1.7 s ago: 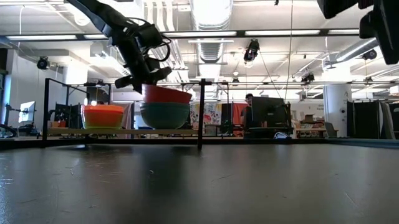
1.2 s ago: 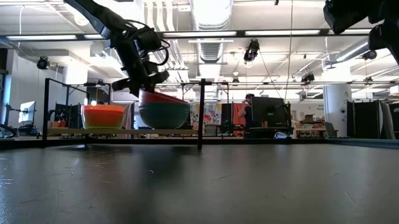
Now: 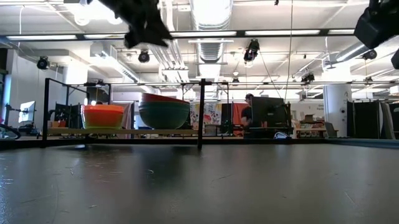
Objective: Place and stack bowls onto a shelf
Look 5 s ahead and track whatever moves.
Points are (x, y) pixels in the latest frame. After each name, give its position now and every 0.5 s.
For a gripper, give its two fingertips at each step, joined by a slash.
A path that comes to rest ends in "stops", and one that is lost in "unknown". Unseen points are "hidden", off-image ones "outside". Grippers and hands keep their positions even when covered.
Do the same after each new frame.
white bowl: hidden hidden hidden (264, 53) (251, 48) (228, 41) (216, 38) (208, 40) (197, 47) (185, 55) (173, 75)
left gripper: (168, 47)/(173, 39) (166, 22)/(170, 13) (167, 12)/(171, 2) (169, 7)/(172, 1) (181, 6)/(181, 0) (200, 10)/(196, 0) (200, 22)/(203, 8) (194, 32)/(197, 23) (185, 41)/(187, 34) (175, 49)/(176, 44) (161, 68)/(163, 64)
right gripper: outside outside outside (277, 45)/(280, 40) (264, 41)/(267, 37) (243, 34)/(246, 31) (231, 31)/(234, 29) (224, 33)/(227, 30) (229, 35)/(232, 33) (236, 37)/(241, 37) (247, 44)/(251, 43)

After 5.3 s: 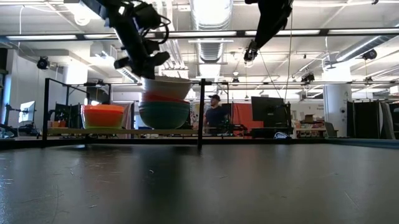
white bowl: (166, 89) (165, 99) (165, 99) (163, 100) stops
left gripper: (152, 80)/(155, 78) (150, 90)/(154, 89) (150, 90)/(155, 89) (149, 91)/(157, 91) (155, 86)/(163, 84) (120, 64)/(124, 58) (42, 34)/(46, 30) (26, 18)/(29, 16) outside outside outside
right gripper: (254, 49)/(257, 48) (254, 50)/(257, 49) (259, 53)/(262, 52) (263, 59)/(267, 59) (269, 65)/(273, 65) (280, 74)/(283, 75) (299, 88)/(302, 88) (319, 97)/(323, 97) (328, 99)/(332, 99) (329, 97)/(332, 98) (323, 96)/(327, 97)

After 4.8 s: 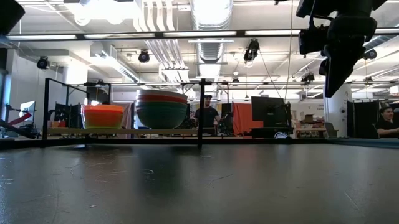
blue bowl: hidden (0, 105) (103, 57) (202, 18) (245, 3) (254, 3) (255, 3) (262, 3) (273, 9) (265, 19) (230, 23)

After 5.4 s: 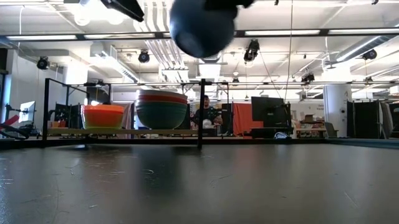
blue bowl: (202, 26) (184, 45) (166, 65) (167, 76) (166, 88) stops
left gripper: (142, 22)/(144, 15) (131, 18)/(133, 11) (120, 15)/(123, 7) (118, 12)/(120, 4) (115, 11)/(118, 4) (111, 15)/(113, 7) (103, 31)/(103, 21) (103, 41)/(102, 31) (105, 50)/(104, 40) (107, 59)/(106, 49) (108, 66)/(107, 56)
right gripper: (203, 7)/(206, 5) (180, 33)/(184, 30) (158, 59)/(161, 55) (158, 73)/(161, 69) (159, 81)/(161, 77) (169, 58)/(169, 53) (206, 41)/(204, 35) (237, 53)/(234, 46) (249, 68)/(246, 60) (257, 81)/(255, 73) (266, 92)/(264, 85)

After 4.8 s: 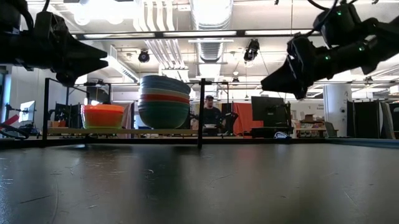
left gripper: (108, 64)/(107, 54) (108, 68)/(107, 59) (108, 73)/(107, 63) (108, 76)/(107, 67) (108, 76)/(107, 66) (108, 70)/(106, 61) (105, 58)/(104, 47) (105, 59)/(104, 49) (106, 64)/(107, 55) (104, 69)/(108, 62) (103, 72)/(108, 65)
right gripper: (262, 90)/(261, 82) (272, 97)/(270, 89) (281, 104)/(280, 97) (290, 112)/(289, 106) (294, 116)/(292, 110) (292, 104)/(292, 98) (293, 72)/(295, 64) (307, 34)/(311, 25) (309, 31)/(312, 22) (311, 39)/(311, 31) (313, 45)/(311, 38)

